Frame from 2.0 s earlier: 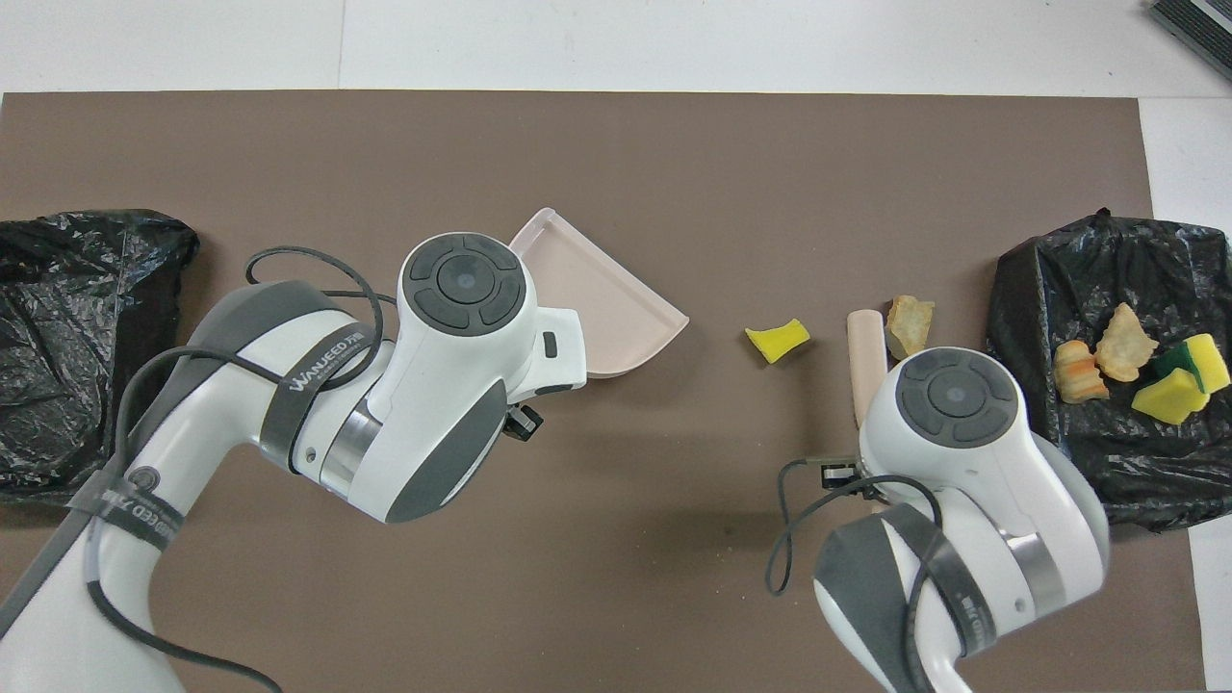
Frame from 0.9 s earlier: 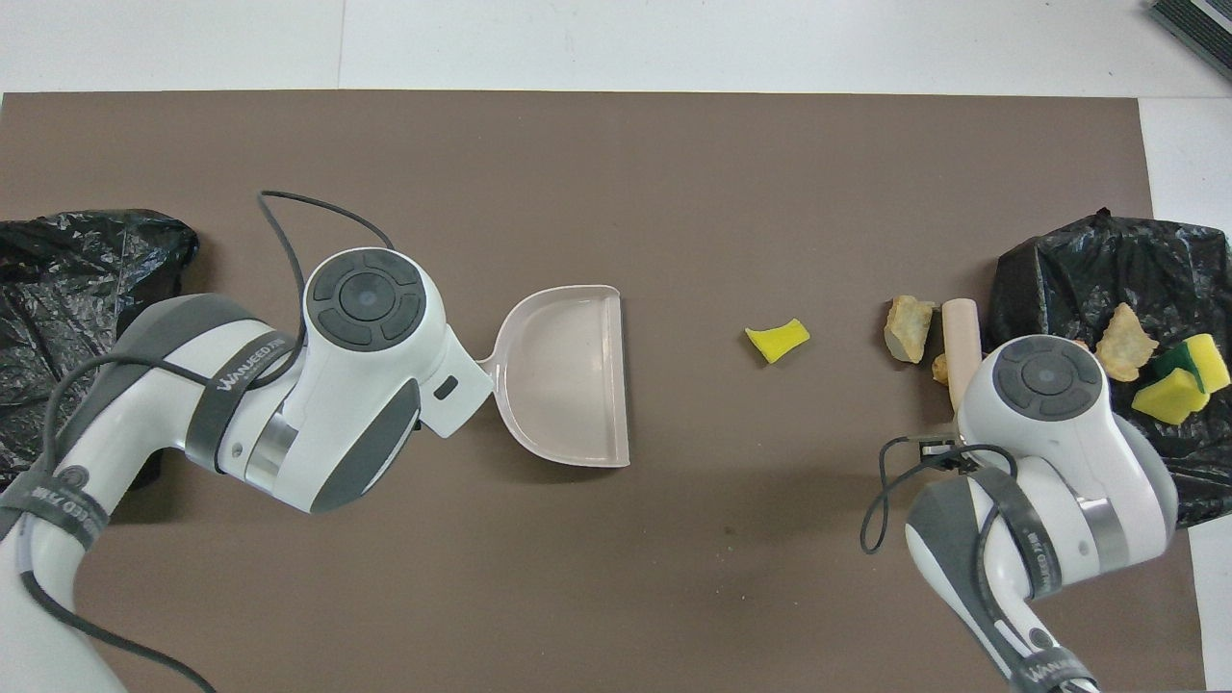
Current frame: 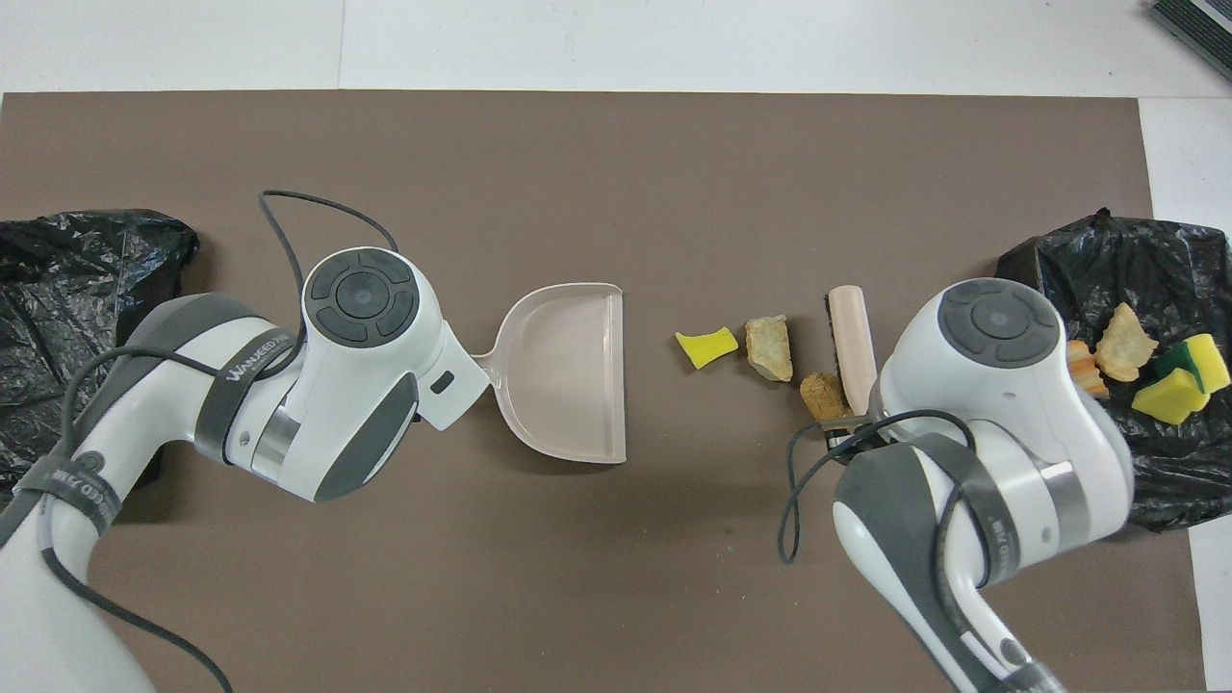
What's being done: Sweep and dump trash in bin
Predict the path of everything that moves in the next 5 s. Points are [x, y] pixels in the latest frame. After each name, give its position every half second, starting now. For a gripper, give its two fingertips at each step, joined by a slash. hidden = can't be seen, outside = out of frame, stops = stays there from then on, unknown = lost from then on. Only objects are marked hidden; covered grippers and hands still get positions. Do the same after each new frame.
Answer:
beige hand brush: [864, 410] [927, 412] [852, 418] [790, 403] [683, 419] [626, 424] [620, 428] [665, 437] [708, 516] [639, 511] [613, 474]
yellow sponge scrap: [706, 346] [706, 346] [706, 346] [680, 343] [595, 368] [549, 369] [539, 368] stops
pale bread chunk: [768, 346] [768, 346] [766, 346] [732, 342] [640, 371] [586, 380] [577, 384] [612, 389] [598, 383] stops
brown nugget: [826, 397] [826, 397] [809, 393] [754, 394] hidden hidden hidden [666, 464] [666, 464] [657, 446] [618, 409]
robot's right gripper: [886, 460]/[864, 461] [946, 458]/[926, 459] [867, 463]/[848, 465] [804, 448]/[785, 448] [698, 470]/[679, 472] [611, 482]/[592, 480] [635, 489]/[616, 488] [703, 540]/[682, 535] [666, 581]/[650, 567] [602, 569]/[587, 555] [611, 534]/[592, 530]

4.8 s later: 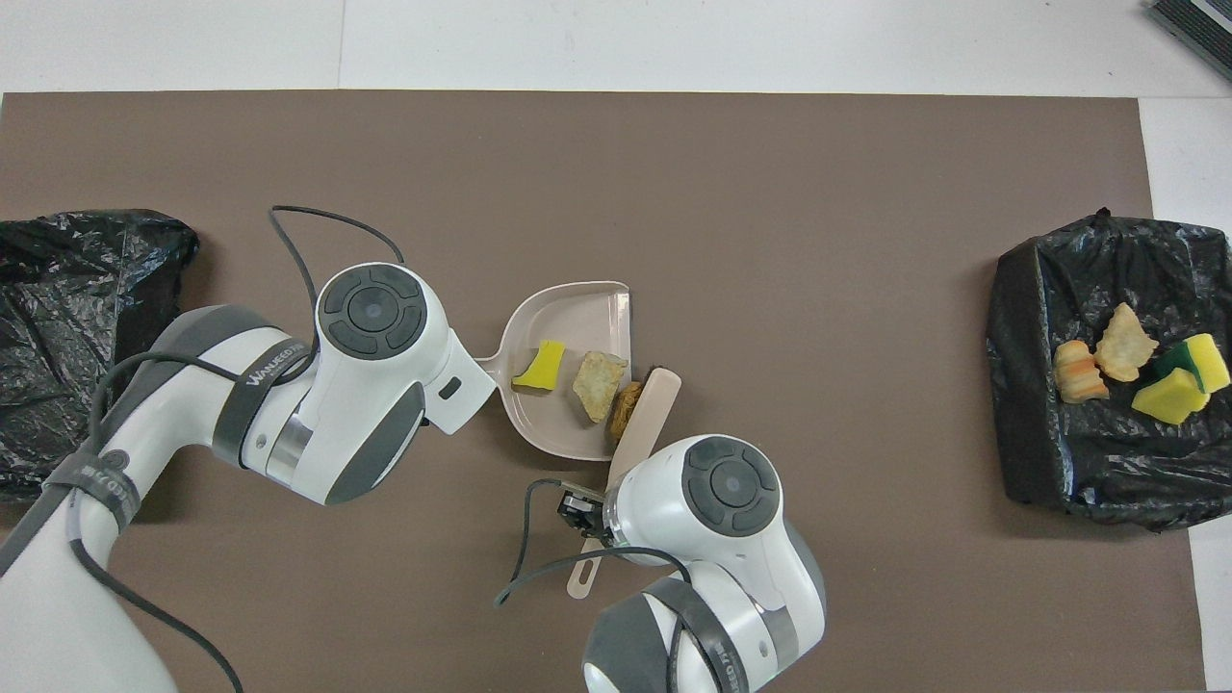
beige dustpan: [551, 370] [549, 372] [549, 373] [547, 373] [529, 369] [476, 349] [279, 335] [81, 321] hidden hidden hidden
beige hand brush: [626, 477] [589, 469] [573, 465] [622, 472] [695, 493] [666, 519] [613, 558] [603, 566] stops
yellow sponge scrap: [541, 368] [536, 349] [533, 339] [532, 340] [513, 334] [461, 309] [271, 295] [69, 283] hidden hidden hidden
pale bread chunk: [599, 383] [585, 372] [577, 366] [575, 367] [558, 362] [505, 343] [320, 323] [122, 306] [17, 318] hidden hidden
brown nugget: [628, 410] [600, 406] [581, 404] [576, 406] [558, 403] [499, 383] [311, 371] [120, 360] [17, 375] hidden hidden
robot's left gripper: [421, 382]/[420, 357] [420, 380]/[421, 355] [420, 380]/[421, 355] [417, 379]/[418, 354] [375, 358]/[377, 333] [269, 323]/[273, 297] [93, 336]/[96, 308] outside outside outside outside
robot's right gripper: [608, 537]/[590, 529] [590, 535]/[570, 534] [583, 532]/[562, 532] [688, 535]/[667, 535] [719, 557]/[698, 558] [650, 599]/[629, 600] [619, 619]/[589, 621] [652, 581]/[571, 582] [755, 475]/[664, 480] [921, 381]/[827, 400] [1031, 337]/[935, 357]

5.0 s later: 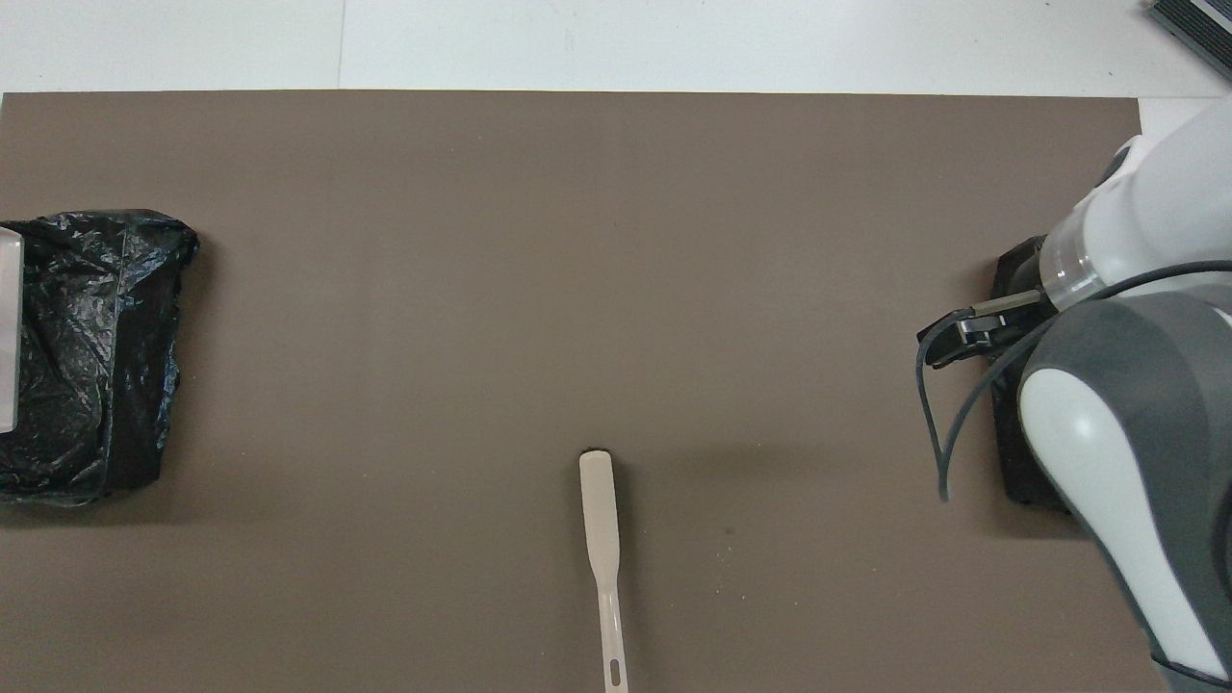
beige dustpan: hidden hidden hidden hidden hidden hidden hidden [35, 295] [60, 287] [250, 236] [364, 200]
pale bread chunk: hidden [0, 312] [63, 312] [79, 294] [81, 287] [81, 287] [81, 287] hidden hidden hidden hidden
brown nugget: hidden [2, 364] [75, 374] [88, 375] [89, 375] [89, 375] [89, 375] [89, 375] [89, 375] hidden hidden
robot's left gripper: outside outside outside outside outside outside outside outside outside [200, 344]/[173, 324] [352, 323]/[324, 312]
robot's right gripper: [1039, 334]/[942, 354] [1120, 321]/[1016, 323] [1164, 311]/[1059, 305] [1161, 316]/[1055, 311] stops

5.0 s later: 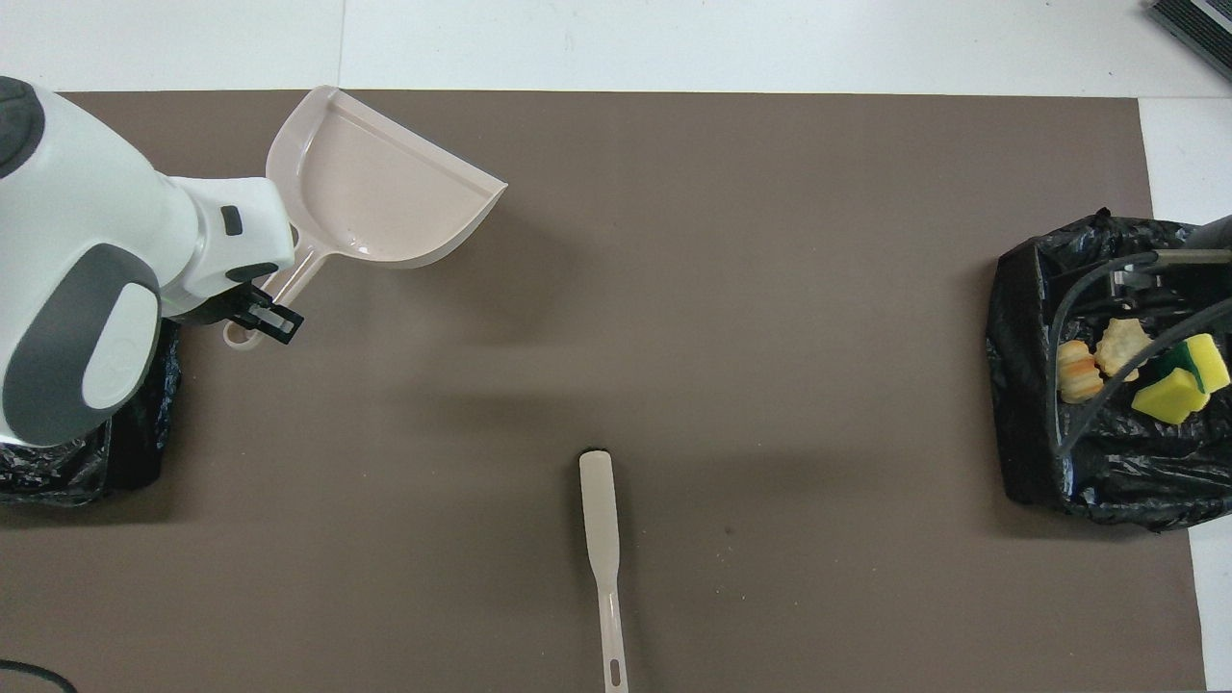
beige dustpan: [366, 198] [453, 212] [540, 225] [571, 240] [596, 256] [604, 261] stops
robot's left gripper: [367, 323]/[340, 313] [466, 339]/[441, 331] [537, 349]/[512, 345] [587, 366]/[562, 364] [616, 375]/[592, 375] [619, 365]/[582, 365] [592, 329]/[519, 331] [458, 272]/[378, 273] [286, 278]/[185, 284] [153, 335]/[39, 337] [134, 339]/[16, 341]

